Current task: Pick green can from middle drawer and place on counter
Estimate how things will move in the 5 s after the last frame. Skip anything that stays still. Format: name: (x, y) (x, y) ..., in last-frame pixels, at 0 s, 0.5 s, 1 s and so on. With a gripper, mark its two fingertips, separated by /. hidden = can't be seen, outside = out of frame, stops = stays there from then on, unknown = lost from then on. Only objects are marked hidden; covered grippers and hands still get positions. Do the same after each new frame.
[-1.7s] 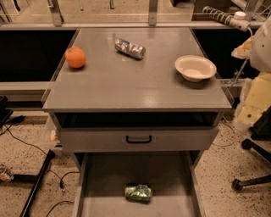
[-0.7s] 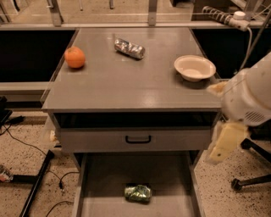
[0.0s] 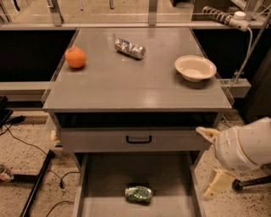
robot gripper: (196, 129)/(206, 198) (196, 129)/(206, 198) (189, 138)/(200, 204) (179, 153)/(189, 214) (169, 166)/(177, 215) (160, 170)/(166, 215) (154, 174)/(159, 215) (149, 177)/(153, 215) (144, 176)/(145, 215) (141, 180)/(140, 212) (137, 184)/(135, 206)

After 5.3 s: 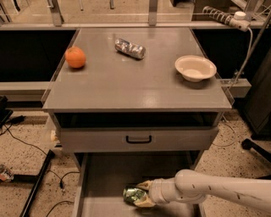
crushed green can: (137, 195) (137, 195) (137, 196) (140, 188) (144, 180) (150, 169) (160, 154) (170, 132) (170, 121) (167, 107) (158, 78)
robot gripper: (136, 186)/(134, 203) (136, 186)/(135, 203) (136, 186)/(134, 204) (140, 178)/(138, 197) (143, 170)/(142, 190) (149, 159)/(147, 180) (159, 142)/(158, 164) (168, 119)/(167, 144) (170, 107)/(168, 132) (167, 93)/(164, 118) (159, 63)/(155, 88)

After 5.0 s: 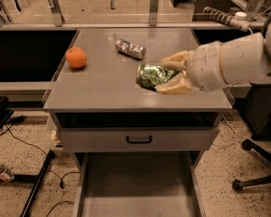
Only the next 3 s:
crushed green can: (158, 78) (150, 65) (147, 63) (147, 67) (146, 70) (146, 70) (146, 74)
robot gripper: (159, 63)/(155, 88) (152, 50)/(148, 73) (148, 49)/(143, 69) (149, 55)/(144, 73) (148, 58)/(143, 75) (147, 58)/(143, 75) (146, 60)/(142, 78)

